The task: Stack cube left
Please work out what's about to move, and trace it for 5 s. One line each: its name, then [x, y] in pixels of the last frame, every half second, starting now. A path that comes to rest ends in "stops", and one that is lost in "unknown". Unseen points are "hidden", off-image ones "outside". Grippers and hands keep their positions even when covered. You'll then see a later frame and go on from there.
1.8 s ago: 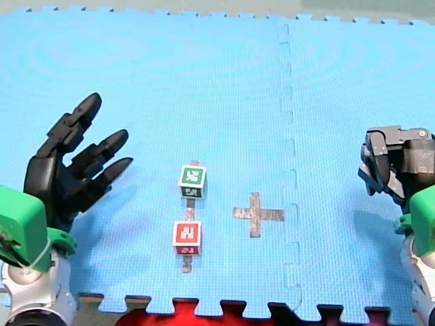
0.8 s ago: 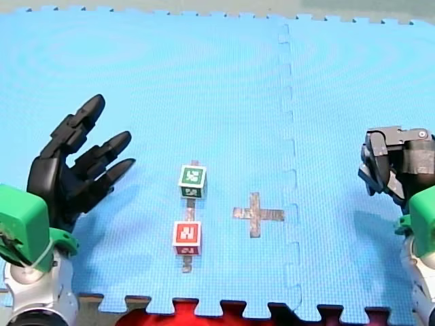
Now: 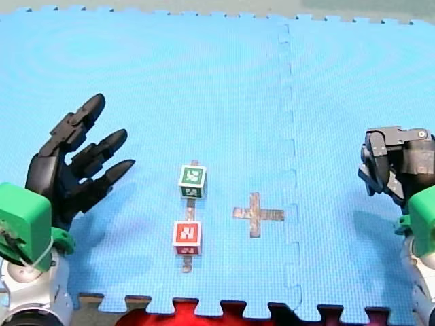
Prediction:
robot's left hand: [128, 141] [128, 140] [127, 140] [126, 140] [131, 153] [133, 193] [118, 224] [122, 240] [144, 241] [155, 235] [155, 243]

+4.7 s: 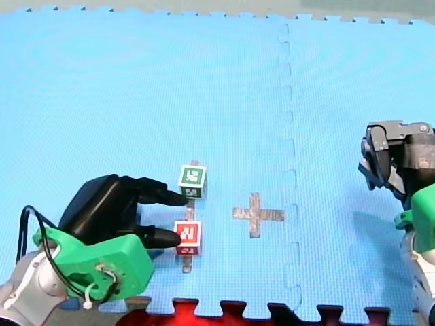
red cube: [187, 238] [187, 238] [187, 238] [189, 237] [194, 234] [195, 231] [194, 227] [200, 224] [209, 217] [220, 207] [223, 207]
robot's left hand: [157, 235] [153, 245] [153, 254] [153, 253] [164, 244] [170, 247] [172, 243] [173, 241] [182, 234] [192, 217] [193, 212]
robot's right hand: [355, 151] [354, 150] [353, 149] [356, 145] [356, 145] [357, 143] [358, 139] [357, 140] [353, 143] [351, 144] [348, 143]

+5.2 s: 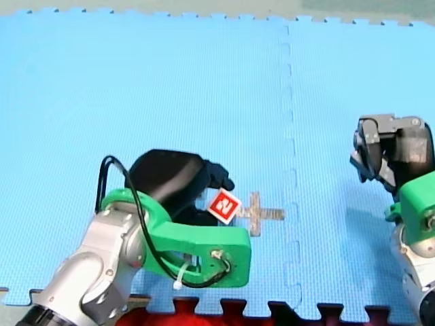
red cube: [224, 207] [230, 208] [235, 194] [242, 189] [245, 193] [250, 200] [254, 216] [257, 205] [254, 198] [249, 201] [241, 203]
green cube: hidden hidden hidden hidden hidden [223, 172] [242, 175] [242, 176] [239, 175] [233, 171] [228, 168]
robot's left hand: [196, 217] [207, 217] [212, 203] [222, 201] [221, 204] [224, 209] [223, 228] [232, 219] [231, 212] [223, 211] [215, 219]
robot's right hand: [346, 144] [343, 144] [346, 140] [341, 139] [338, 138] [335, 139] [336, 137] [333, 134] [331, 136] [335, 134] [336, 134]

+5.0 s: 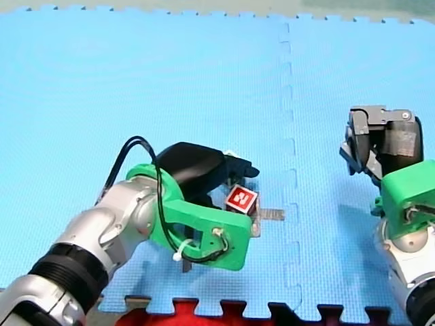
green cube: [228, 168] [227, 169] [223, 169] [208, 167] stops
robot's left hand: [215, 219] [217, 227] [217, 224] [186, 217] [156, 199] [144, 201] [154, 176] [164, 158] [171, 148] [186, 163] [189, 170]
robot's right hand: [336, 134] [335, 134] [335, 136] [340, 137] [343, 139] [346, 141] [344, 142] [343, 142] [346, 143] [351, 142] [354, 141]

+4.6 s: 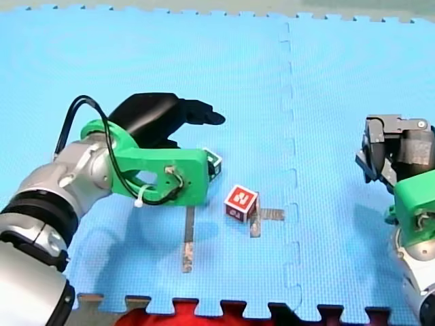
robot's left hand: [187, 165] [189, 170] [189, 177] [177, 180] [167, 175] [169, 176] [177, 180] [181, 184] [181, 188] [183, 185] [181, 182]
robot's right hand: [351, 142] [354, 141] [356, 144] [358, 144] [359, 146] stops

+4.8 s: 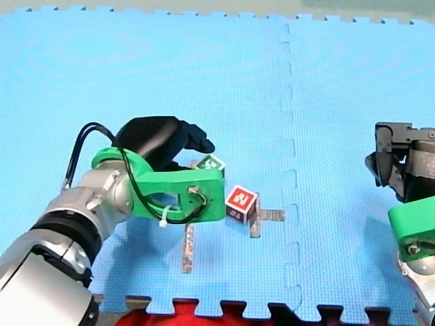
green cube: [209, 171] [208, 166] [207, 161] [203, 145] [204, 131] [219, 151] [230, 165] [235, 174] [237, 182] [237, 184] [238, 186]
robot's left hand: [181, 182] [181, 180] [177, 180] [172, 147] [172, 136] [187, 153] [198, 168] [203, 176] [204, 183] stops

